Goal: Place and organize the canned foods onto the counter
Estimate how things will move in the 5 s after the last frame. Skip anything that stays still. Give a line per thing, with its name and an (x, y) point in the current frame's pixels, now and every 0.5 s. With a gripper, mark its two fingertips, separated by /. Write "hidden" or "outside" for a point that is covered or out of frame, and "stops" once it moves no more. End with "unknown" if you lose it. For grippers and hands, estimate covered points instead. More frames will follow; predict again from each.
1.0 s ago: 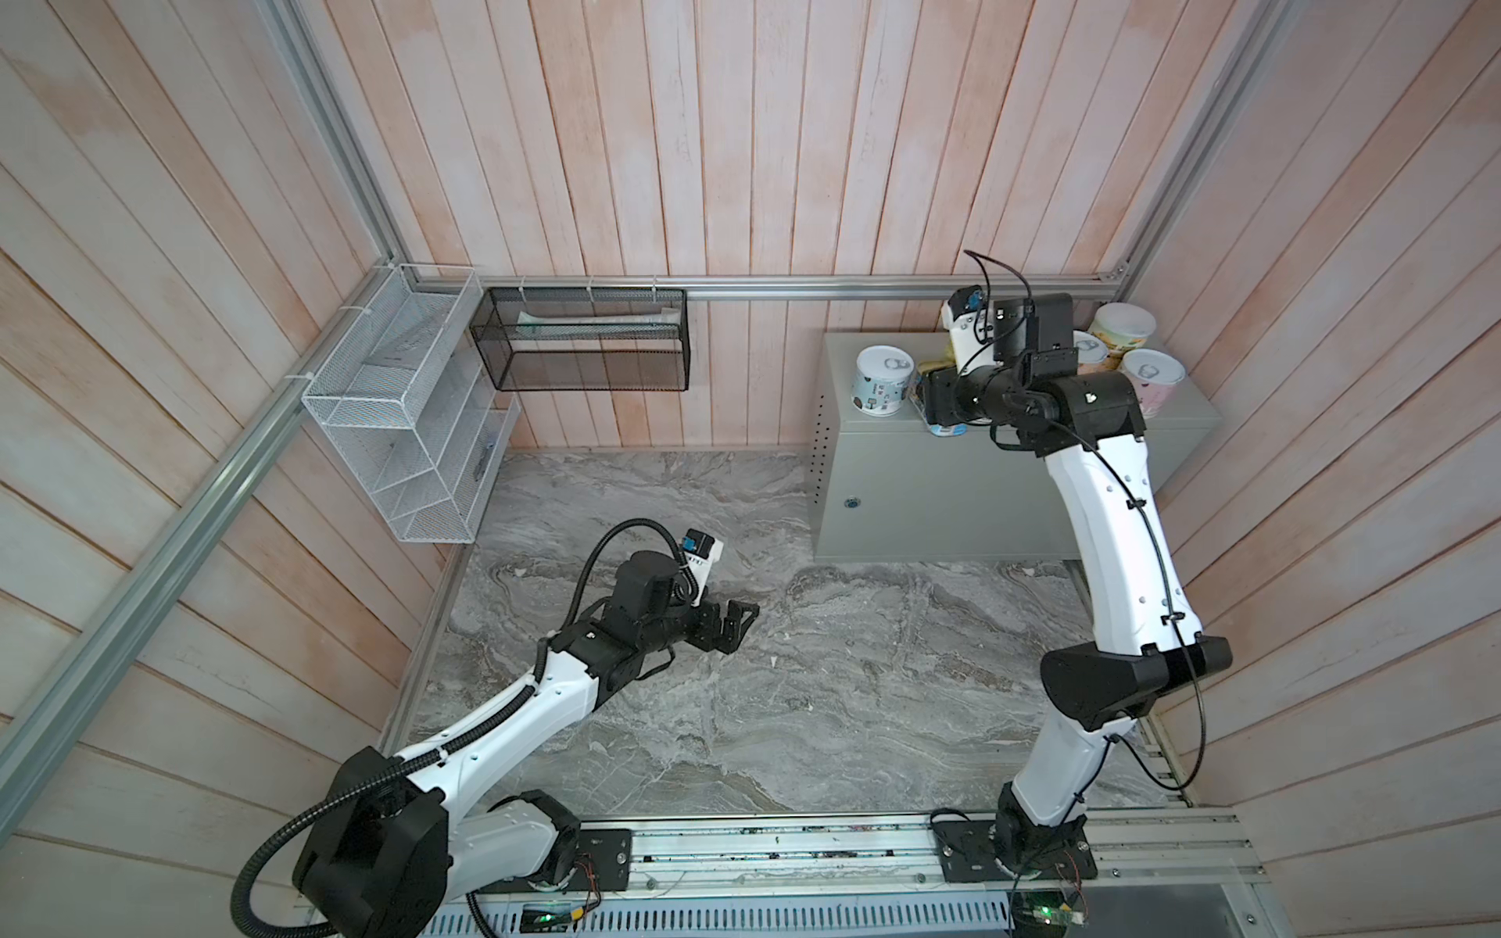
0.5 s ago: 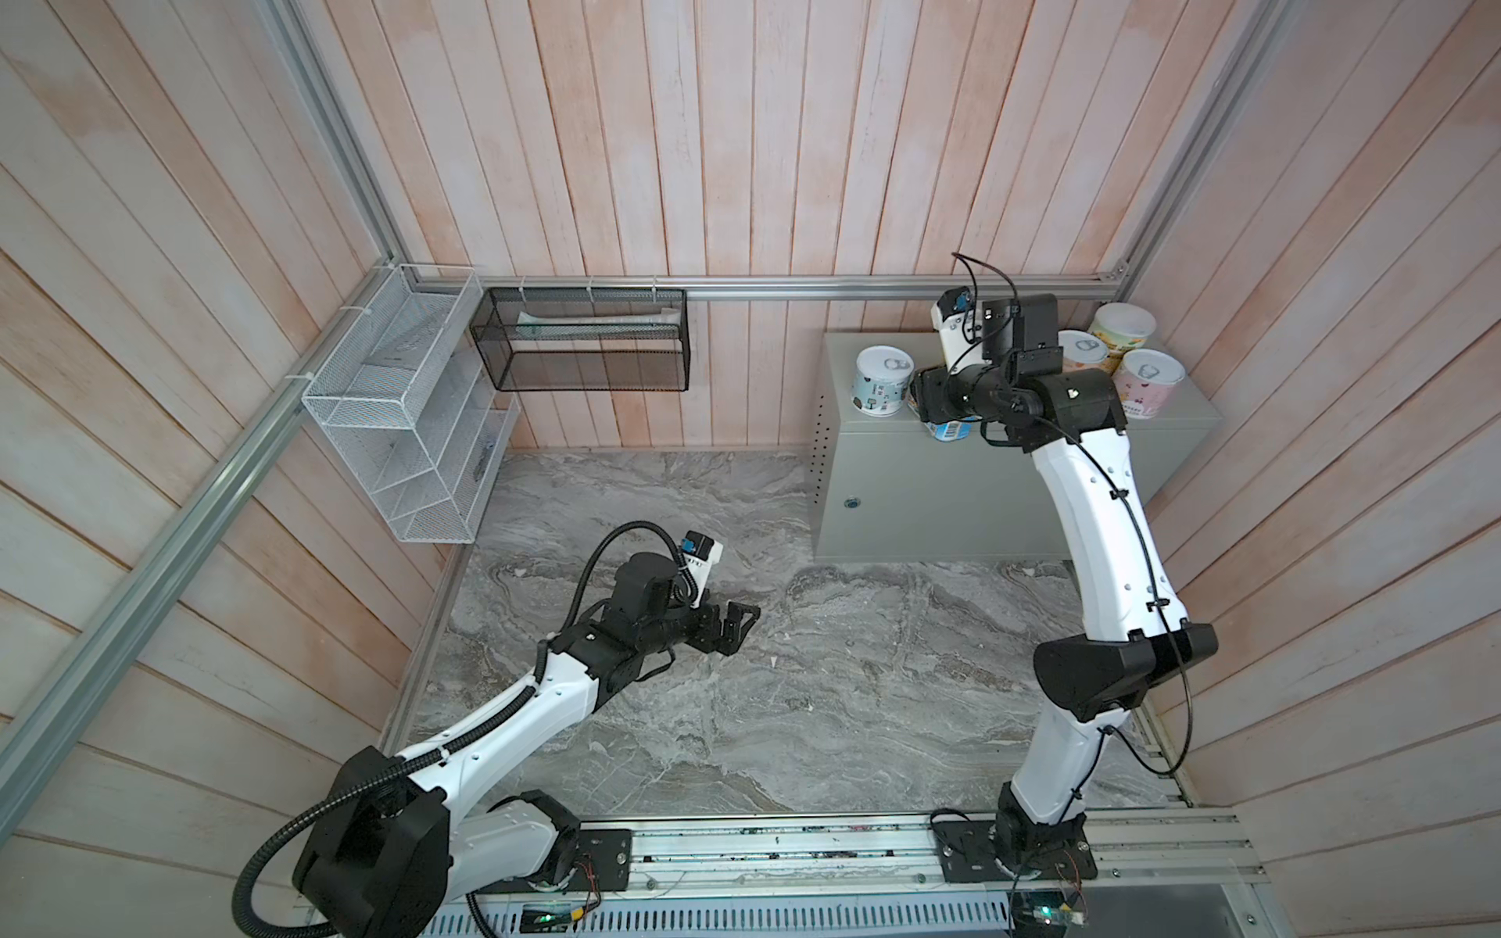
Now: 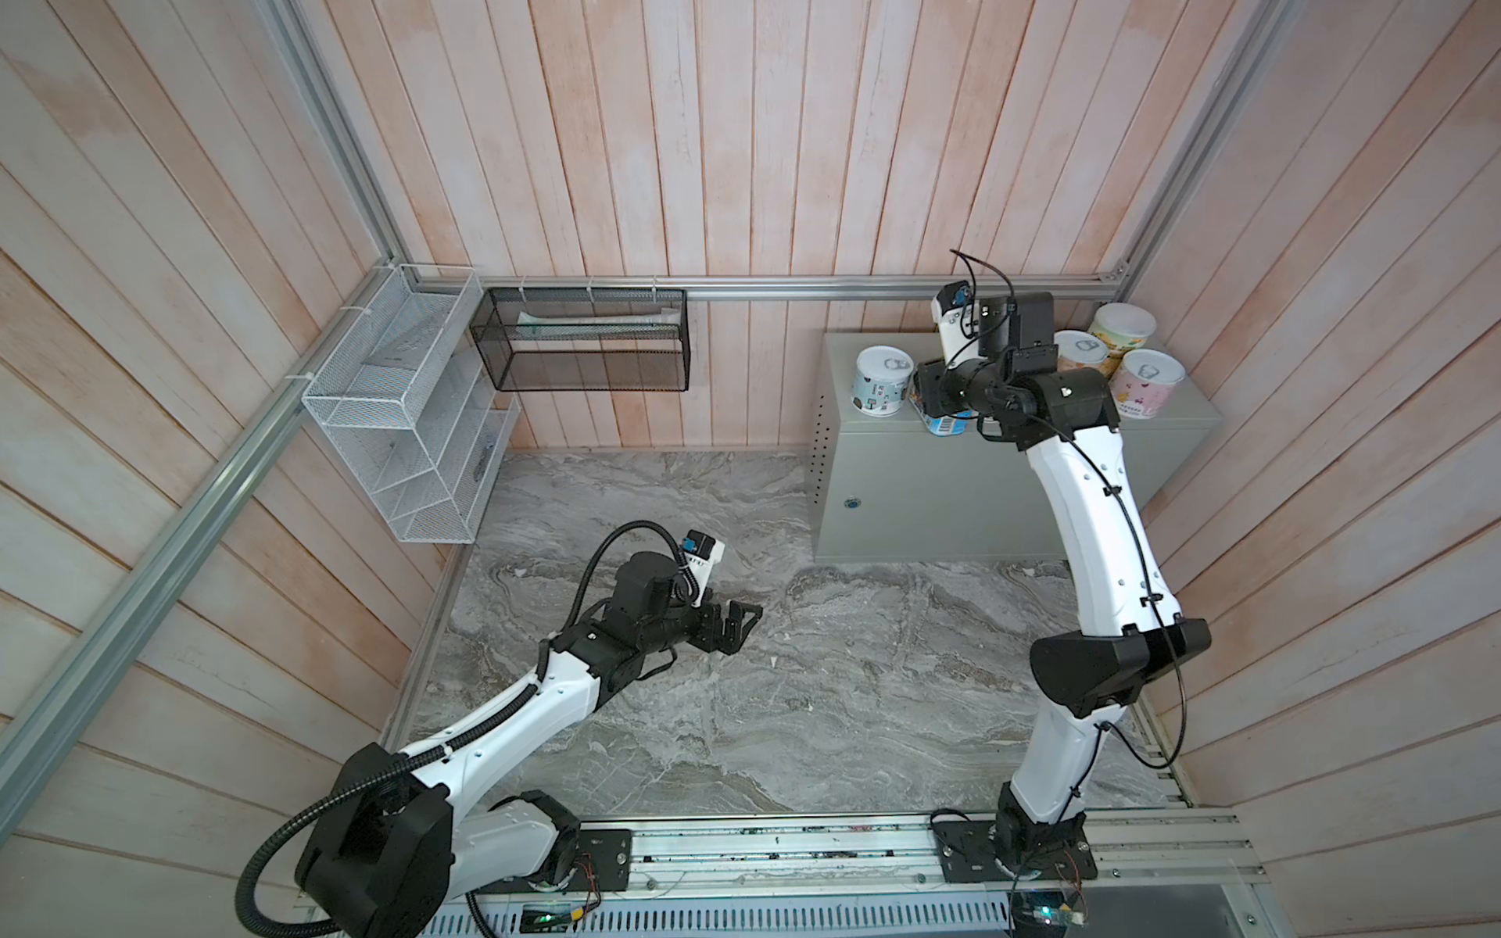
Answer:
robot's left gripper: (713, 593)/(761, 613) (715, 596)/(761, 614) (718, 595)/(764, 613) (724, 522)/(773, 535) (699, 544)/(750, 555) (692, 556)/(744, 568) (691, 558)/(743, 571) (693, 559)/(745, 573) (695, 562)/(745, 576) (683, 557)/(736, 571) (608, 542)/(669, 541)
robot's right gripper: (915, 379)/(950, 369) (904, 372)/(949, 358) (891, 366)/(951, 346) (883, 384)/(948, 361) (851, 431)/(913, 417) (820, 411)/(882, 395) (819, 383)/(885, 369) (831, 370)/(900, 358) (843, 372)/(911, 360) (856, 375)/(935, 362) (890, 533)/(959, 524)

